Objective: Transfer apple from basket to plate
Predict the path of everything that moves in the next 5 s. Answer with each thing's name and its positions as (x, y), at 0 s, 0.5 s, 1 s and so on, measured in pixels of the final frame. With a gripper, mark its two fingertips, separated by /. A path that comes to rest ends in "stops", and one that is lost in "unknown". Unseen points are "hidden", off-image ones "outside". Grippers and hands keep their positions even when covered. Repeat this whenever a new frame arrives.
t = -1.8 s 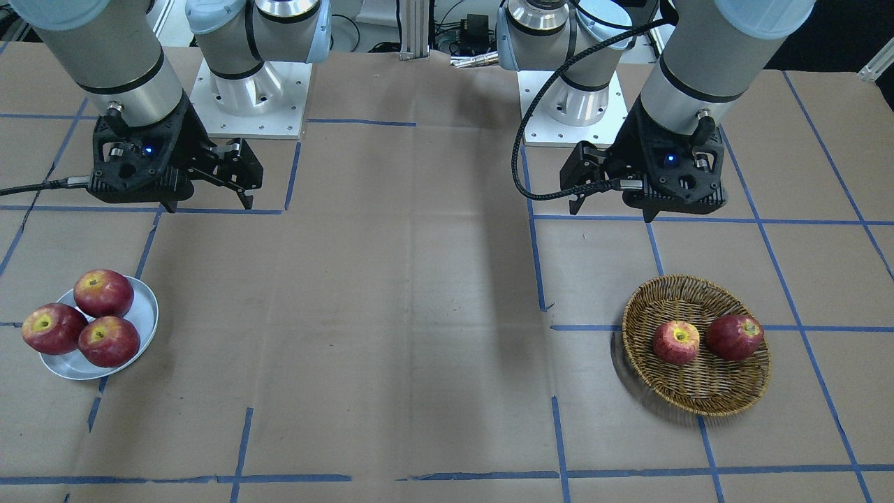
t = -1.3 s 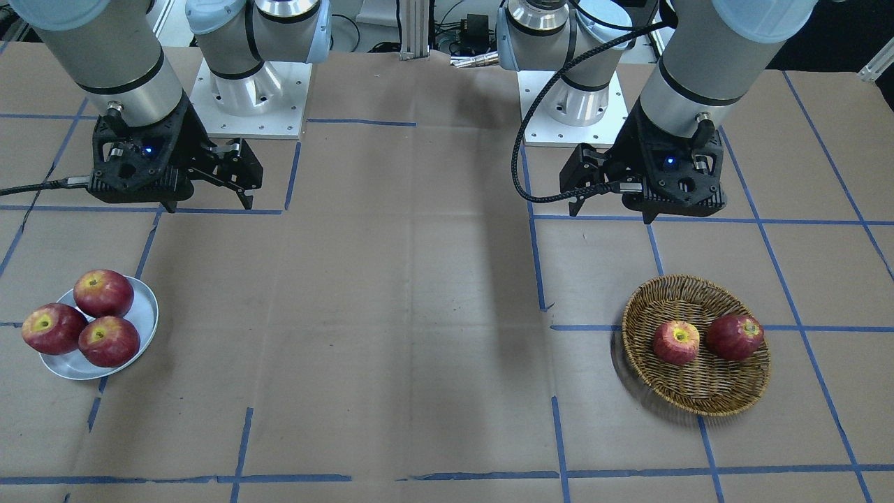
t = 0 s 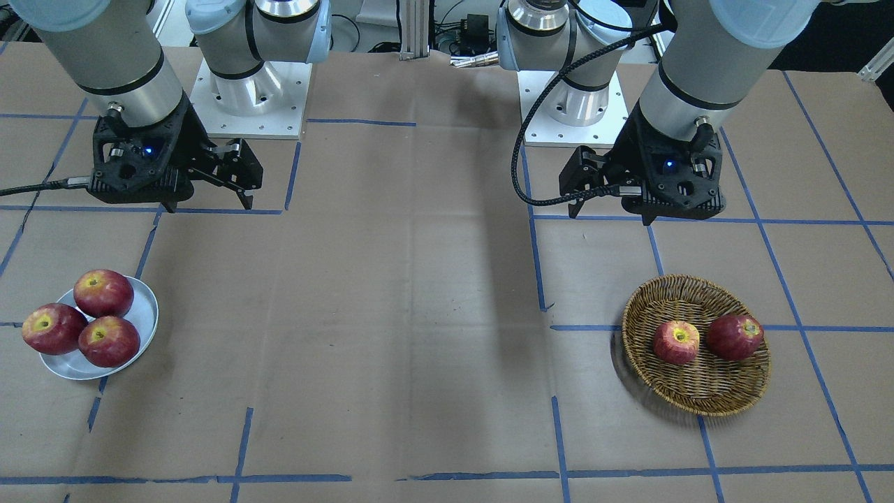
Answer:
red-yellow apple: (677, 342) (677, 342) (677, 342) (677, 342) (677, 342) (677, 342) (677, 342) (660, 339) (590, 325) (521, 311) (456, 303)
robot's left gripper: (642, 219)/(575, 212) (642, 219)/(576, 212) (641, 220)/(576, 213) (675, 260)/(615, 255) (704, 307)/(651, 303) (701, 333)/(650, 328) (710, 338)/(659, 333) (697, 344)/(652, 339) (693, 342)/(663, 337) (586, 308)/(555, 302) (459, 306)/(429, 300)

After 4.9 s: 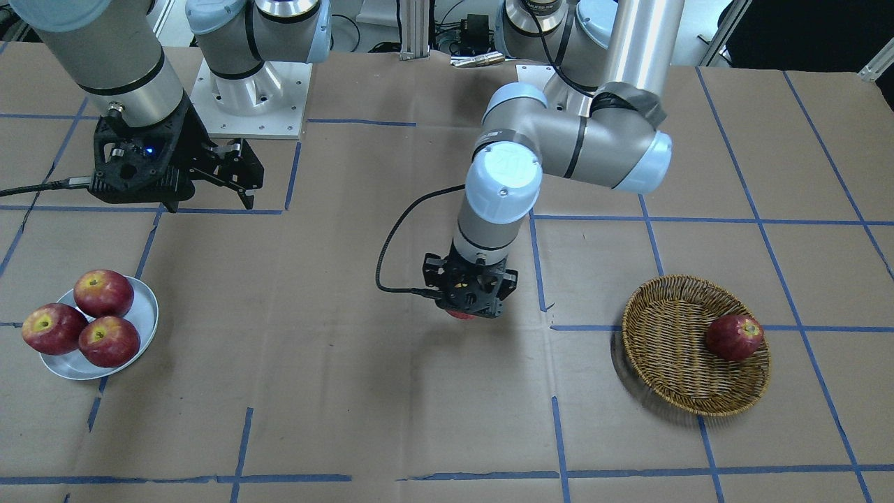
red-yellow apple: (462, 299) (426, 322) (411, 332) stops
robot's left gripper: (473, 302)/(443, 296) (427, 328)/(398, 321) (425, 333)/(396, 326) (434, 334)/(386, 322) (479, 326)/(421, 316) (603, 241)/(538, 234) (655, 160)/(591, 155) (656, 162)/(593, 155) (655, 171)/(592, 164) (656, 185)/(593, 178) (655, 191)/(592, 183)
robot's right gripper: (249, 204)/(181, 207) (249, 204)/(181, 207) (250, 204)/(181, 207) (250, 204)/(181, 207) (250, 204)/(181, 208) (252, 206)/(183, 209) (323, 231)/(256, 234) (410, 280)/(350, 283) (433, 323)/(379, 325) (433, 331)/(382, 334) (427, 330)/(387, 333)

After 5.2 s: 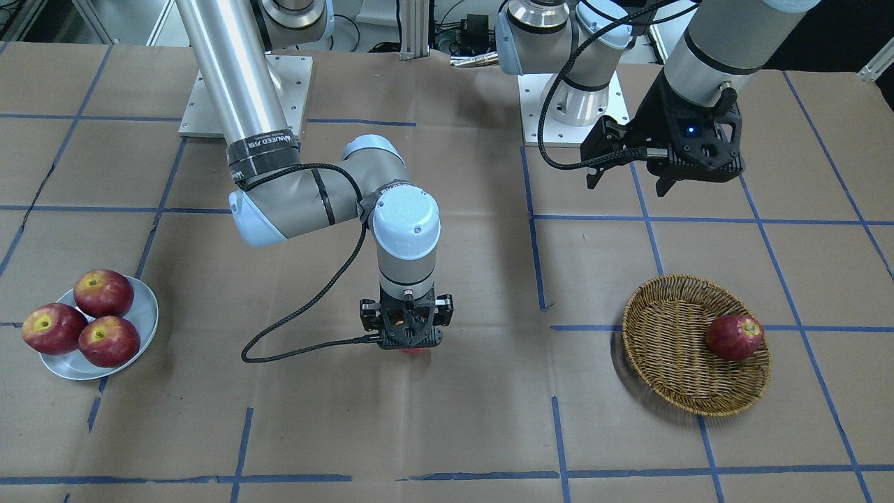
red-yellow apple: (411, 334) (399, 331) (382, 328) (234, 316) (86, 304) (53, 309) (56, 313) (68, 309) stops
robot's left gripper: (655, 192)/(592, 185) (654, 205)/(592, 198) (651, 212)/(589, 205) stops
robot's right gripper: (426, 331)/(388, 333) (424, 335)/(393, 337) (385, 324)/(350, 326) (229, 310)/(189, 313) (103, 297)/(64, 304) (73, 311)/(35, 320) (80, 312)/(43, 321) (92, 307)/(56, 316) (89, 301)/(26, 317) (83, 275)/(9, 292) (177, 216)/(102, 223)

